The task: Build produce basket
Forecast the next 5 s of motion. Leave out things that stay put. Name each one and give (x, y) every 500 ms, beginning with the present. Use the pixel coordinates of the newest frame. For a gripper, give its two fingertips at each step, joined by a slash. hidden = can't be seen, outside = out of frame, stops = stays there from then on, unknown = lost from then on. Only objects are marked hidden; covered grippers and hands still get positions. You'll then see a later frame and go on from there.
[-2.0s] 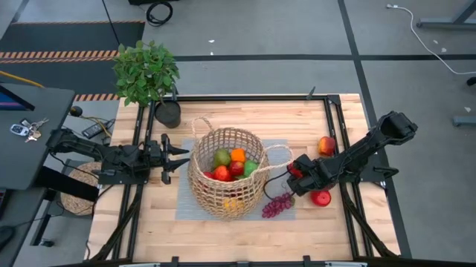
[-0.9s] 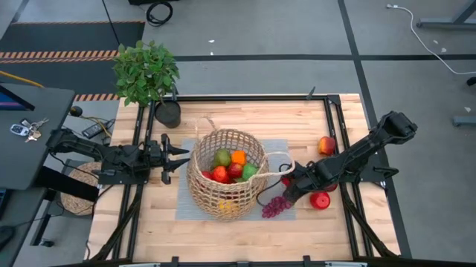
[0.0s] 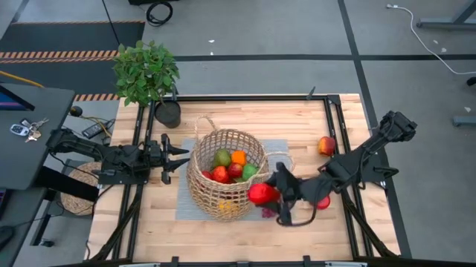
red-yellow mango: (264, 194) (255, 160) (244, 134) (228, 143) (221, 156) (217, 160) (213, 163) (209, 165) stops
right gripper: (263, 183)/(258, 204) (255, 149)/(250, 169) (244, 123)/(239, 143) (227, 133)/(225, 152) (229, 145)/(226, 163) (261, 142)/(256, 161) (293, 140)/(286, 158) (320, 138)/(311, 156) (326, 139)/(316, 156) (329, 138)/(318, 153) (330, 138)/(318, 151)

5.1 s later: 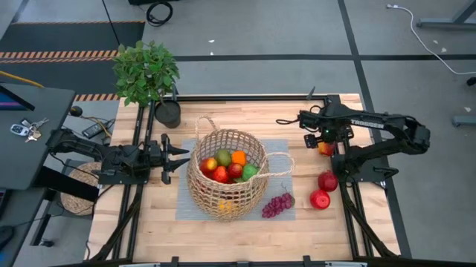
red-yellow apple: (326, 146) (324, 147) (321, 142) (318, 136) (315, 131) (320, 132) (321, 132) (287, 120) (256, 116) (239, 140) (241, 146)
right gripper: (330, 138)/(318, 151) (328, 139)/(315, 151) (325, 133)/(313, 146) (322, 128)/(311, 142) (319, 122)/(309, 138) (323, 123)/(314, 139) (324, 123)/(315, 139) (290, 111)/(282, 128) (259, 107)/(252, 124) (241, 131)/(237, 150) (241, 135)/(241, 157)

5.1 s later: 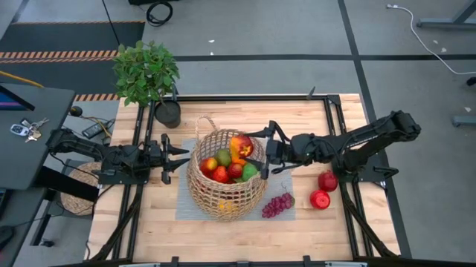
red-yellow apple: (241, 147) (241, 147) (230, 142) (226, 137) (225, 132) (223, 131) (217, 147) (213, 154) (210, 159) stops
right gripper: (242, 135)/(242, 158) (242, 135)/(245, 158) (231, 136)/(236, 152) (226, 131)/(230, 147) (227, 124)/(226, 142) (226, 121)/(221, 141) (220, 138)/(214, 156) (230, 143)/(223, 161) (242, 144)/(235, 163) (254, 172)/(254, 198) (283, 190)/(285, 214)

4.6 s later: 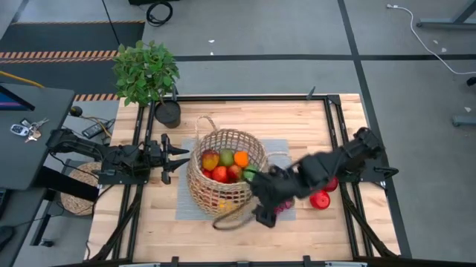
dark red pomegranate: (328, 181) (328, 181) hidden (328, 181) (328, 181) (325, 182) (318, 182) (312, 181) (309, 182) (306, 177) (301, 149)
right gripper: (257, 179)/(258, 207) (290, 193)/(292, 216) (315, 178)/(316, 200) (326, 171)/(326, 192) (326, 171)/(323, 191) (322, 171)/(320, 192) (316, 172)/(314, 191) (311, 171)/(307, 190) (308, 172)/(304, 192) (305, 166)/(301, 186) (302, 139)/(294, 155)

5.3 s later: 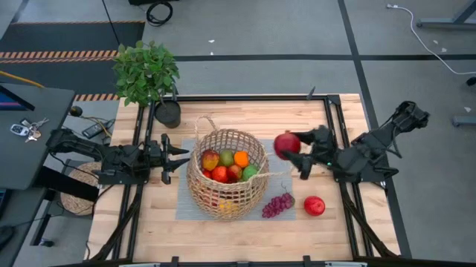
dark red pomegranate: (287, 146) (248, 155) (226, 154) (221, 157) (225, 160) stops
bright red apple: (315, 206) (315, 206) (315, 206) (315, 206) (315, 206) hidden hidden hidden hidden (316, 208) (298, 214)
right gripper: (289, 133)/(281, 153) (250, 142)/(243, 161) (228, 143)/(222, 161) (221, 145)/(216, 164) (228, 153)/(225, 181) (253, 172)/(252, 202) (288, 194)/(290, 221) (299, 198)/(302, 223) (305, 198)/(307, 220) (310, 197)/(312, 217) (294, 203)/(296, 222)

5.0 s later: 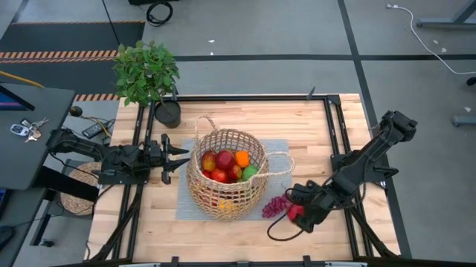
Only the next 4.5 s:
bright red apple: (298, 214) (266, 214) (257, 187) (247, 160) (237, 139) (227, 146) (218, 152) (210, 156) (204, 162) (202, 165)
right gripper: (294, 203)/(296, 222) (263, 199)/(267, 226) (254, 173)/(256, 199) (245, 147)/(246, 172) (236, 128)/(236, 152) (226, 135)/(227, 157) (222, 143)/(224, 165) (238, 153)/(241, 182) (250, 184)/(257, 218) (264, 204)/(270, 237)

